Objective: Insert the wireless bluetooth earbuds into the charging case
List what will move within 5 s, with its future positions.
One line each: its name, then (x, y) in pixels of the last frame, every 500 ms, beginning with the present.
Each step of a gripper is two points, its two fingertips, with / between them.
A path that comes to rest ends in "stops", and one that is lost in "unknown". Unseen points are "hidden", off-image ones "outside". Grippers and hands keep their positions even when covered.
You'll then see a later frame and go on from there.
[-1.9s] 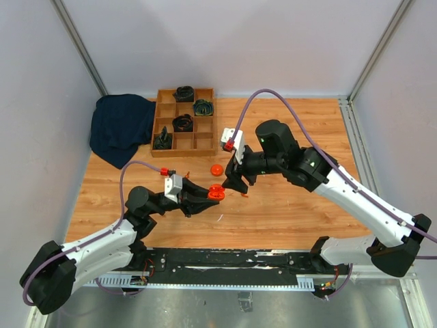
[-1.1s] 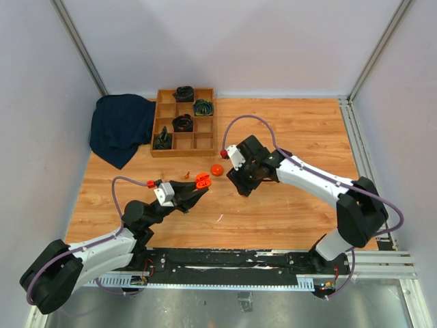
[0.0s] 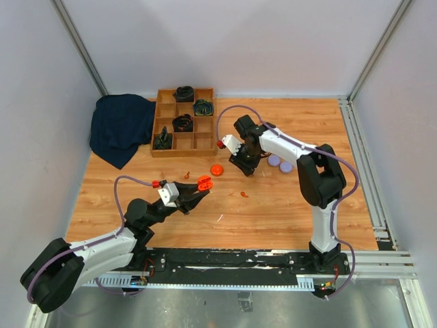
orange charging case: (205, 183) (205, 184) (206, 184) (206, 184) (206, 185) (204, 183) (200, 179) (198, 177) stops
robot's left gripper: (206, 185)/(209, 190) (207, 186)/(209, 191) (207, 186)/(209, 191) (207, 187)/(210, 191) (207, 187)/(210, 192) (206, 185)/(208, 190) (203, 180)/(206, 185) (201, 177)/(204, 182) stops
robot's right gripper: (246, 175)/(249, 169) (248, 178)/(250, 173) (248, 178)/(250, 173) (247, 178)/(249, 173) (247, 177)/(248, 174) (244, 168)/(246, 166) (235, 167)/(238, 165) (217, 173)/(219, 171) (204, 175)/(206, 173) (198, 175)/(201, 172) (197, 176)/(199, 174)

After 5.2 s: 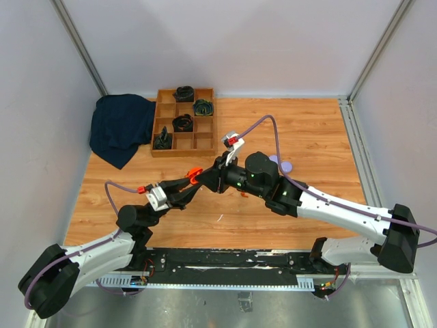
robot's right gripper: (196, 177)/(198, 175) (195, 177)/(201, 172) (199, 178)/(208, 170) (199, 176)/(210, 167) (201, 174)/(216, 164) (226, 172)/(240, 161) (237, 189)/(248, 180) (239, 193)/(246, 186) (241, 195)/(245, 189) (241, 198)/(244, 193) (241, 197)/(243, 194)

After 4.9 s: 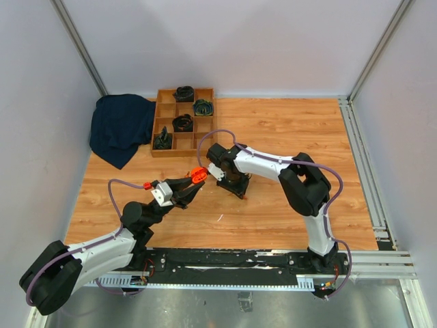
robot's right gripper: (241, 197)/(243, 194) (242, 193)/(244, 190) (240, 179)/(243, 176) (227, 170)/(229, 167) (208, 172)/(210, 168) (199, 178)/(201, 175) (199, 181)/(201, 178) (200, 176)/(202, 173) (198, 178)/(200, 174) (200, 179)/(202, 175) (199, 183)/(202, 176)

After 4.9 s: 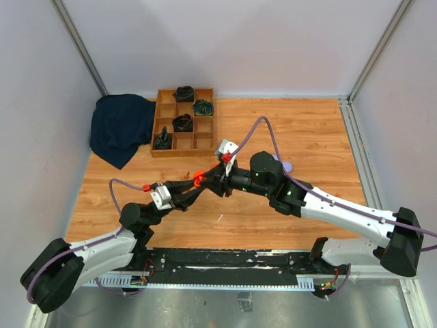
orange charging case: (199, 178) (201, 180) (207, 187) (210, 192) (210, 193) (213, 191) (223, 186) (234, 190) (241, 191) stops
robot's left gripper: (204, 180)/(207, 185) (205, 181)/(207, 186) (209, 187)/(211, 192) (212, 193)/(214, 199) (212, 192)/(214, 198) (213, 193)/(215, 198) (224, 189)/(226, 191) (237, 195)/(240, 195) (239, 198)/(246, 195) (225, 196)/(238, 192) (193, 188)/(210, 182)
robot's right gripper: (199, 182)/(202, 176) (197, 187)/(201, 177) (211, 201)/(215, 172) (211, 212)/(210, 183) (213, 214)/(209, 186) (219, 207)/(221, 178) (236, 201)/(250, 179) (242, 201)/(260, 182) (244, 200)/(262, 181) (247, 196)/(265, 179) (234, 187)/(249, 172)

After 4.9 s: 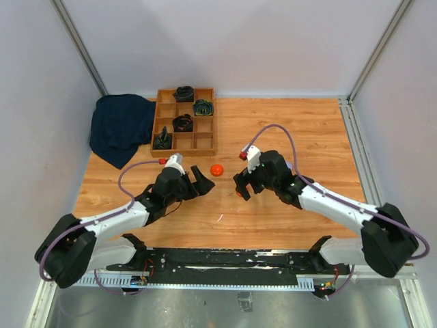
orange charging case: (216, 169) (216, 169) (216, 169) (217, 170) (219, 173) (220, 174) (219, 176) (219, 178) (220, 177) (222, 180) (224, 186)
robot's left gripper: (196, 188)/(213, 183) (182, 193)/(198, 186) (183, 192)/(198, 187) (185, 189)/(198, 185) (193, 186)/(203, 184) (202, 179)/(209, 179) (211, 176)/(217, 177) (215, 176)/(217, 176) (216, 176)/(218, 178) (220, 181)/(222, 185) (221, 184)/(222, 189)
robot's right gripper: (236, 189)/(252, 173) (218, 177)/(229, 161) (214, 177)/(221, 165) (216, 177)/(221, 169) (217, 180)/(222, 170) (217, 181)/(223, 170) (216, 184)/(222, 172) (216, 184)/(222, 173) (220, 189)/(229, 168) (228, 198)/(230, 177) (226, 198)/(225, 184)

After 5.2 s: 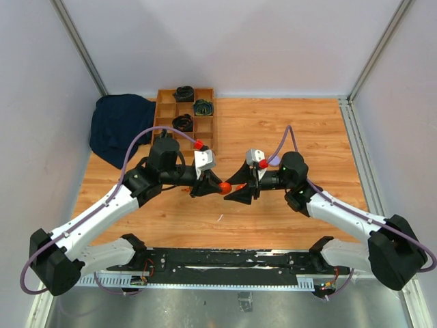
orange charging case: (225, 188) (225, 186) (225, 184) (226, 185) (225, 186) (226, 186) (225, 184) (225, 182) (226, 181) (228, 180) (236, 181)
robot's left gripper: (222, 185)/(223, 190) (222, 182)/(222, 188) (222, 181)/(223, 187) (223, 182)/(224, 188) (222, 179)/(224, 191) (219, 173)/(224, 190) (216, 170)/(223, 186) (213, 168)/(222, 182) (210, 161)/(220, 176) (207, 160)/(219, 175) (195, 172)/(210, 177)
robot's right gripper: (224, 197)/(223, 184) (225, 194)/(224, 183) (225, 193)/(224, 185) (224, 191)/(224, 186) (224, 192)/(224, 186) (225, 192)/(224, 186) (224, 191)/(224, 185) (224, 189)/(224, 184) (224, 190)/(224, 185) (228, 187)/(228, 182) (235, 187)/(236, 182)

